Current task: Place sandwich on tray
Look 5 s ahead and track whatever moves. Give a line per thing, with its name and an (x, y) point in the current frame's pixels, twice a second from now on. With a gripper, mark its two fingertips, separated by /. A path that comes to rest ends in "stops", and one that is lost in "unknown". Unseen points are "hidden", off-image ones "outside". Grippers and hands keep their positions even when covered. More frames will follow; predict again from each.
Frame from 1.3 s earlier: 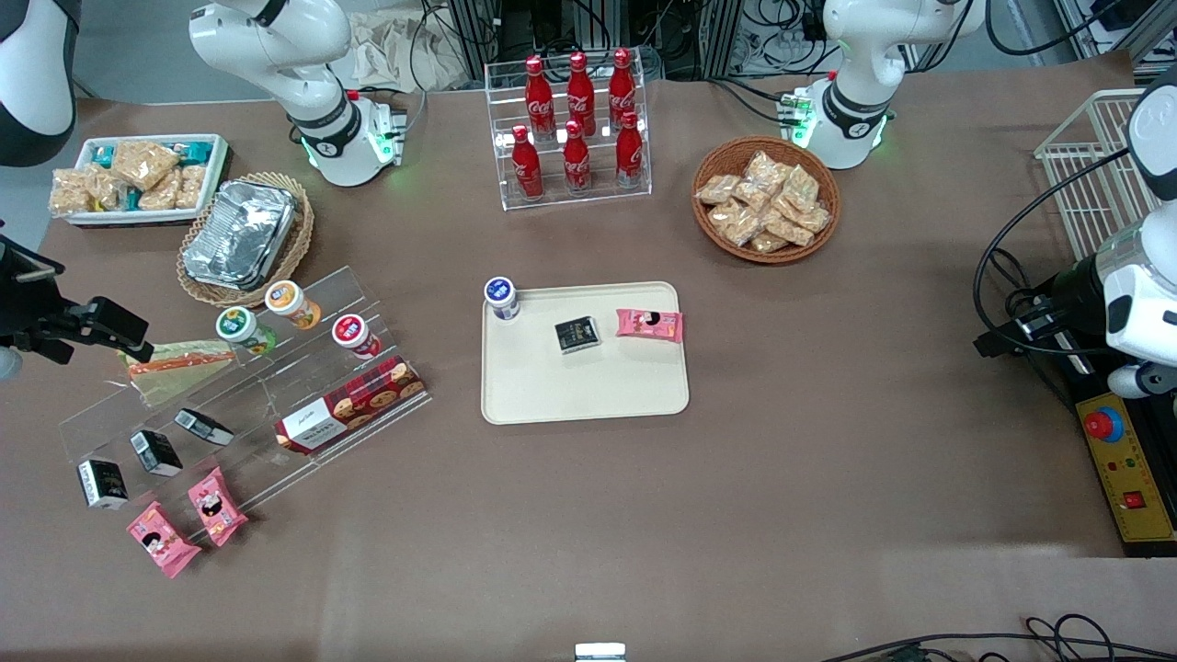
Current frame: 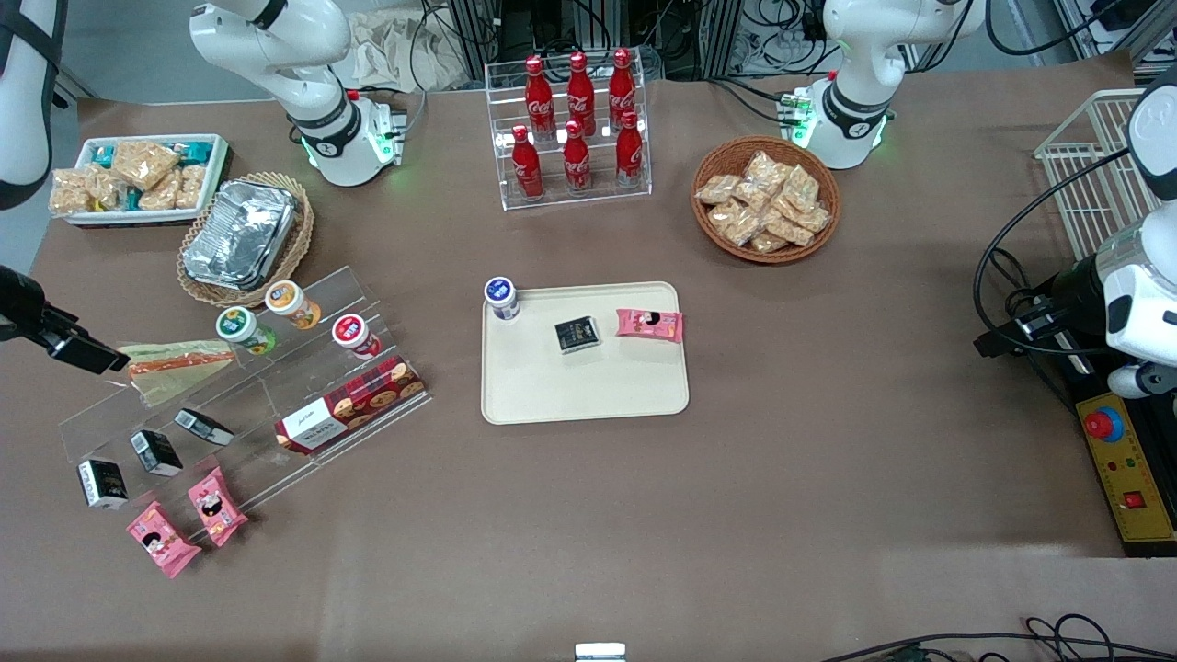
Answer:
wrapped triangular sandwich: (175, 368) (175, 368) (175, 368) (175, 368) (175, 368) (175, 368) (175, 368) (140, 358) (182, 360) (347, 362) (449, 372)
gripper: (77, 326)/(124, 363) (60, 319)/(92, 367) (82, 333)/(106, 380) (114, 334)/(135, 378) (134, 341)/(155, 382) (151, 358)/(168, 388) (160, 371)/(171, 386) (117, 365)/(125, 375) (146, 366)/(153, 376) (320, 371)/(326, 384) (454, 383)/(458, 396)

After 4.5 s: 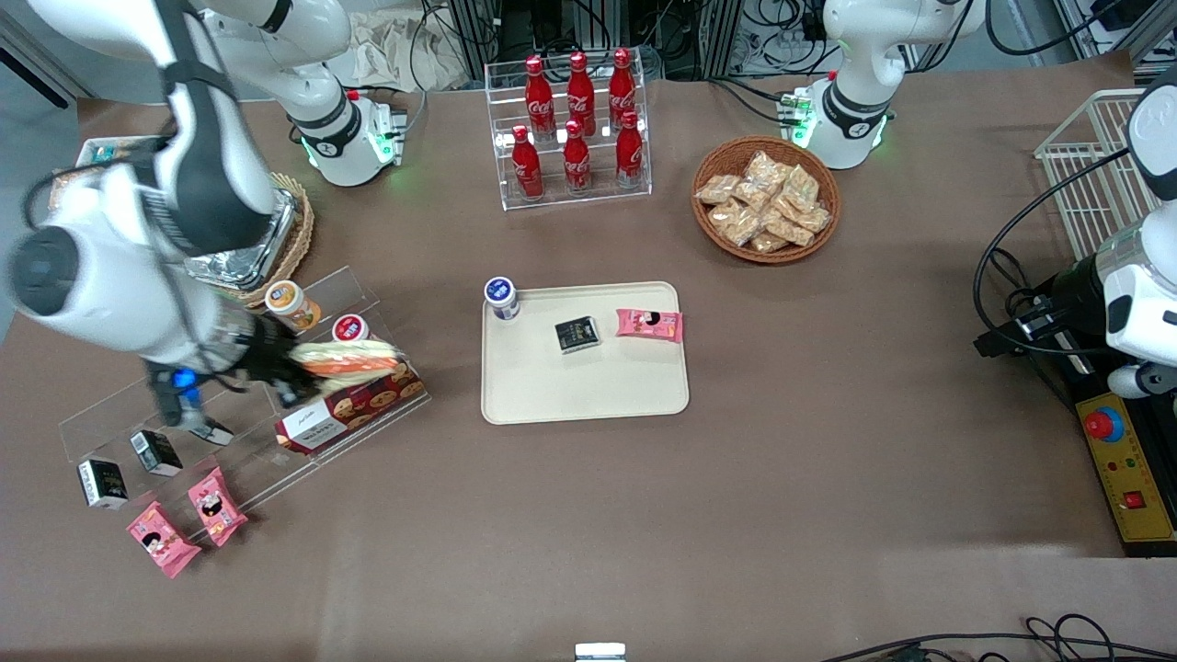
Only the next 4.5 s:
wrapped triangular sandwich: (346, 362) (447, 372) (539, 381) (561, 379) (574, 379) stops
gripper: (318, 371)/(324, 383) (452, 383)/(457, 396) (527, 375)/(531, 386) (556, 371)/(560, 381) (554, 372)/(563, 393) (540, 364)/(559, 405) (509, 354)/(535, 398) (379, 339)/(429, 374) (258, 338)/(323, 360) (132, 342)/(203, 351)

